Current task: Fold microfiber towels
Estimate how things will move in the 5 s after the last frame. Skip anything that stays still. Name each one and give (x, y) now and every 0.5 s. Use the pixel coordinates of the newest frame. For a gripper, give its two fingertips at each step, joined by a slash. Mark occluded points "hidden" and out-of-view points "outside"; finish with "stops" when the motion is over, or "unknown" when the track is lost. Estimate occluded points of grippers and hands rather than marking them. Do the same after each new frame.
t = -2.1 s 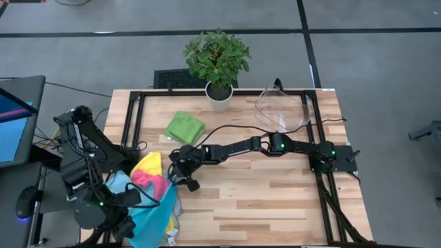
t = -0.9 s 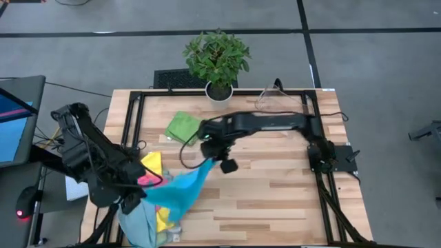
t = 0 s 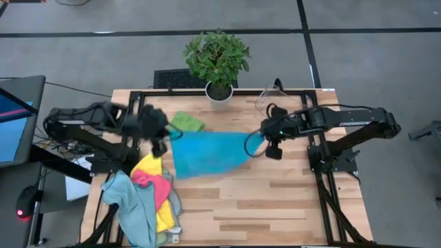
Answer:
bright blue microfiber towel: (212, 152) (223, 134) (228, 154) (225, 169) stops
robot's left gripper: (172, 133)/(172, 133) (181, 123)/(181, 123) (180, 169)/(180, 169) (178, 179)/(178, 179) (179, 175)/(179, 175) (180, 169)/(180, 169) (183, 168)/(183, 168) (183, 162)/(183, 162) (181, 161)/(183, 166) (202, 162)/(205, 168) (208, 171)/(210, 176)
robot's right gripper: (262, 135)/(262, 135) (269, 124)/(269, 123) (273, 163)/(273, 163) (268, 178)/(268, 178) (263, 172)/(263, 171) (261, 164)/(261, 163) (265, 169)/(265, 167) (261, 165)/(263, 160) (261, 165)/(264, 157) (267, 171)/(270, 164) (264, 177)/(267, 171)

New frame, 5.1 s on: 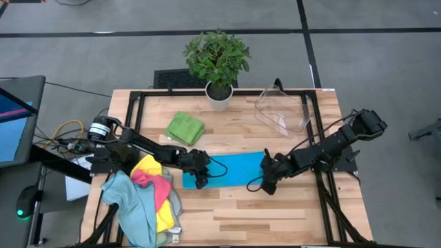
robot's left gripper: (208, 171)/(210, 176) (208, 171)/(210, 176) (208, 171)/(210, 176) (215, 163)/(217, 169) (184, 152)/(187, 155) (179, 158)/(183, 161) (180, 162)/(185, 164) (184, 163)/(188, 166) (186, 166)/(186, 166) stops
robot's right gripper: (263, 179)/(266, 175) (268, 181)/(268, 180) (270, 187)/(273, 182) (269, 181)/(275, 176) (268, 177)/(274, 173) (264, 163)/(271, 156) (262, 158)/(269, 152) (263, 158)/(269, 152) (262, 161)/(269, 154) (263, 162)/(267, 157) (264, 159)/(264, 159)

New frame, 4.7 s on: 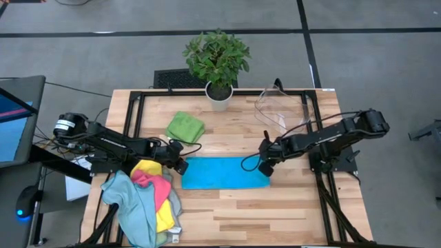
robot's left gripper: (186, 166)/(186, 166) (186, 167)/(186, 167) (187, 167)/(187, 167) (187, 166)/(187, 166) (187, 166)/(187, 166) (187, 167)/(187, 167) (193, 166)/(193, 166) (193, 158)/(193, 158) stops

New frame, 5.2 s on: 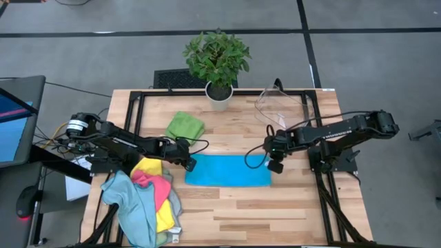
robot's left gripper: (191, 160)/(191, 160) (191, 160)/(191, 160) (189, 159)/(189, 159) (191, 159)/(191, 159) (184, 152)/(188, 155) (193, 171)/(194, 171) (192, 179)/(192, 179) stops
robot's right gripper: (270, 156)/(271, 154) (259, 157)/(259, 157) (267, 158)/(267, 158) (267, 157)/(267, 157) (267, 158)/(267, 157) (266, 158)/(266, 157) (266, 158)/(266, 157) (261, 151)/(262, 149) (257, 166)/(258, 166) (263, 176)/(263, 176) (263, 177)/(264, 176)

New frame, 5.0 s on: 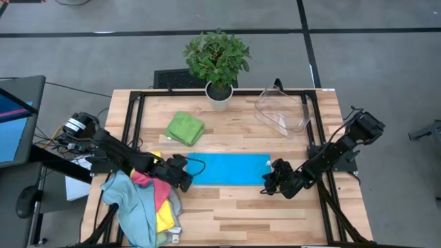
robot's left gripper: (191, 175)/(193, 178) (195, 167)/(197, 169) (206, 174)/(206, 174) (211, 167)/(211, 167) stops
robot's right gripper: (263, 177)/(264, 176) (263, 181)/(263, 181) (273, 186)/(273, 185) (282, 187)/(284, 185) (272, 187)/(280, 184) (275, 185)/(279, 184) (275, 185)/(276, 185) (265, 182)/(265, 182) (249, 177)/(249, 176) (241, 184)/(241, 183) (234, 182)/(234, 182)

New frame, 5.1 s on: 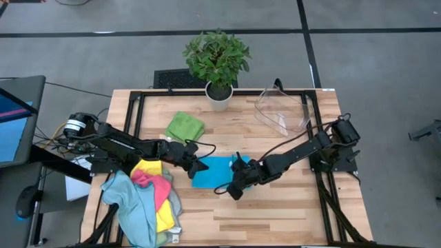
robot's left gripper: (209, 168)/(209, 168) (209, 169)/(209, 169) (205, 176)/(205, 176) (196, 184)/(196, 184) (193, 182)/(193, 182) (190, 180)/(195, 183) (194, 186)/(200, 188) (197, 184)/(201, 184) (201, 186)/(201, 186) (212, 184)/(212, 184) (218, 178)/(218, 178)
robot's right gripper: (233, 182)/(234, 181) (231, 182)/(234, 178) (231, 178)/(235, 174) (230, 185)/(233, 182) (228, 184)/(231, 181) (233, 174)/(236, 170) (237, 172)/(239, 169) (246, 178)/(248, 175) (239, 185)/(241, 181) (236, 181)/(238, 178) (253, 178)/(255, 175)

